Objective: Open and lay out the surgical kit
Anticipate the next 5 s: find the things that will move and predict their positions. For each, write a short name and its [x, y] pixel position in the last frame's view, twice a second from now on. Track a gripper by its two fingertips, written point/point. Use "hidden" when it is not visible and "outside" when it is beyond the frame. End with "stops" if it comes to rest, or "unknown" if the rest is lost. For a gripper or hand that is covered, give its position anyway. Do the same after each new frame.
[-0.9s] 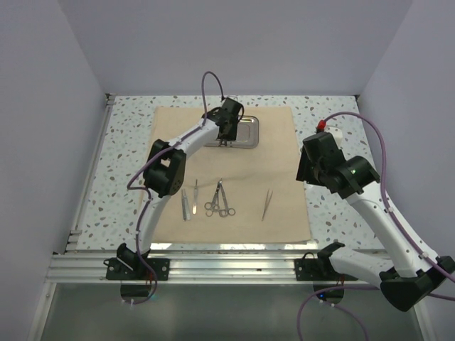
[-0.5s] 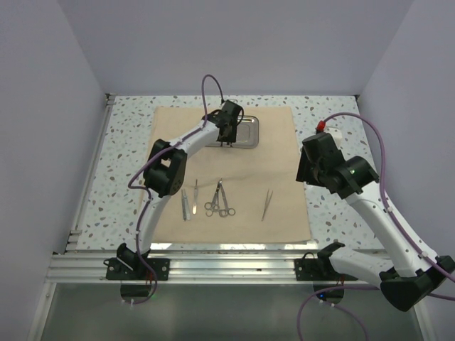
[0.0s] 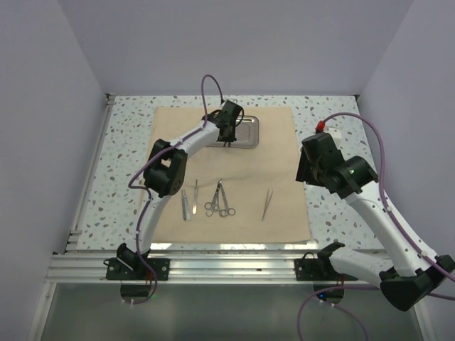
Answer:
pointed steel tweezers: [219, 143] [219, 143] [217, 142] [217, 142] [217, 142] [217, 142] [212, 139] [238, 160] [259, 204] [274, 210] [279, 209]
robot's left gripper: [226, 139]/[229, 140] [230, 141]/[230, 141] [211, 132]/[225, 131] [205, 132]/[217, 131] [205, 137]/[216, 137] [212, 134]/[212, 134] [211, 134]/[211, 134] [239, 153]/[239, 153] [261, 200]/[261, 200] [260, 202]/[277, 205] [228, 160]/[249, 159]
robot's right gripper: [301, 174]/[316, 176] [301, 174]/[316, 177] [301, 175]/[315, 177] [301, 175]/[316, 178] [300, 176]/[315, 178] [299, 176]/[314, 178] [302, 176]/[316, 178] [306, 181]/[321, 183] [316, 189]/[330, 192] [317, 193]/[334, 196] [270, 154]/[286, 155]

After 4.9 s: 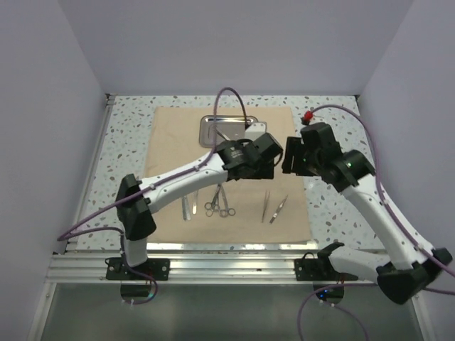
flat steel tweezers: [223, 135] [223, 135] [223, 135] [223, 135] [223, 137] [230, 138] [249, 148] [276, 187] [274, 207] [270, 208] [269, 207]
robot's left gripper: [247, 171]/[267, 171] [168, 153]/[191, 148] [153, 156]/[176, 152] [152, 159]/[173, 154] [145, 160]/[166, 155] [143, 165]/[163, 161] [148, 164]/[171, 160] [152, 166]/[175, 162] [147, 162]/[170, 157] [136, 172]/[161, 166] [130, 173]/[156, 166]
robot's right gripper: [283, 165]/[300, 166] [231, 123]/[245, 123] [219, 127]/[233, 127] [217, 132]/[230, 130] [216, 133]/[223, 131] [220, 132]/[220, 132] [248, 125]/[248, 125] [279, 179]/[279, 179] [274, 200]/[275, 200] [266, 183]/[289, 188] [295, 196]/[315, 197]

